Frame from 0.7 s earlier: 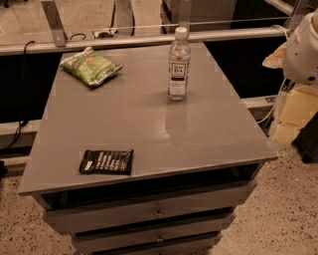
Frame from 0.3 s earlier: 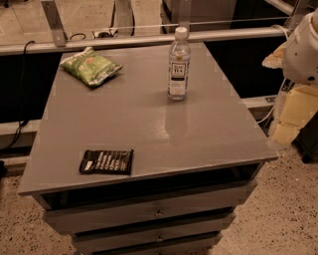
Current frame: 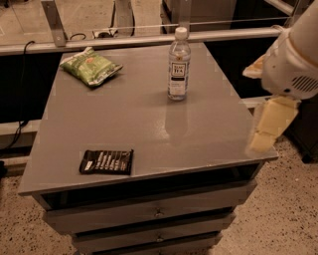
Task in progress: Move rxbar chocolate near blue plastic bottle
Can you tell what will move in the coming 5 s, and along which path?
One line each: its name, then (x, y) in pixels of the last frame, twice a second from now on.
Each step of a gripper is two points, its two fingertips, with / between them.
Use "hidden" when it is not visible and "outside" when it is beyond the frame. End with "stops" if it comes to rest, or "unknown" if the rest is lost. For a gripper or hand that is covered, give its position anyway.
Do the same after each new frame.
black rxbar chocolate bar: (106, 162) (106, 162) (106, 162) (106, 162) (106, 162) (106, 163) (120, 152) (139, 136) (152, 125) (167, 115) (187, 109)
robot gripper: (253, 154)/(243, 73) (196, 173)/(193, 97) (156, 185)/(159, 113) (130, 188)/(136, 126) (119, 181)/(123, 139) (114, 175)/(115, 149) (127, 163)/(129, 139) (145, 148)/(147, 125) (158, 136)/(160, 113) (173, 126)/(175, 104) (193, 120)/(195, 98)

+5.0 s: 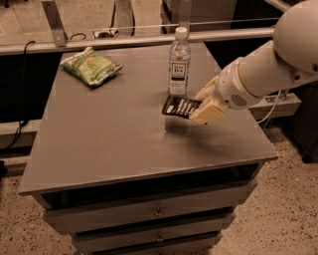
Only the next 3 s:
black rxbar chocolate bar: (187, 109) (194, 106) (199, 105) (202, 106) stops
robot gripper: (193, 120)/(195, 98) (198, 116)/(201, 96) (203, 114)/(206, 95) (206, 114)/(209, 95) (206, 114)/(209, 95) (210, 116)/(217, 87) (221, 122)/(238, 66)

